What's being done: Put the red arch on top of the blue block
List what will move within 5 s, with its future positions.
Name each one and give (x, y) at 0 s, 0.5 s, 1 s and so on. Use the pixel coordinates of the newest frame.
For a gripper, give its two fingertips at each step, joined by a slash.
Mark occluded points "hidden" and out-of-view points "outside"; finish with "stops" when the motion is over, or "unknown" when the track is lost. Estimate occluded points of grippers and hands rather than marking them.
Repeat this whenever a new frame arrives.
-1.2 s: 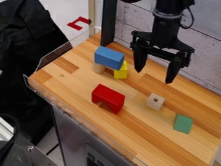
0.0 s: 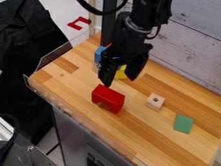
red arch block: (108, 98) (108, 98) (108, 98) (108, 99) (106, 101) (107, 79) (114, 48) (118, 40) (115, 40) (111, 40) (108, 43)
black robot gripper: (107, 87)/(132, 80) (107, 94)/(127, 84) (107, 100)/(123, 87) (108, 106)/(120, 90) (110, 109)/(119, 96) (113, 89)/(120, 77) (122, 59)/(128, 47) (126, 50)/(131, 38) (121, 49)/(127, 37) (117, 48)/(122, 37) (113, 49)/(119, 38)

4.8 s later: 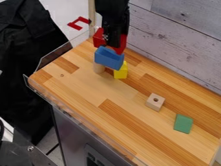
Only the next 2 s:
red arch block: (109, 41) (108, 45) (109, 46) stops
black robot gripper: (114, 47)/(120, 36) (112, 51)/(118, 40) (114, 52)/(119, 41) (113, 50)/(123, 38) (111, 34)/(128, 22)

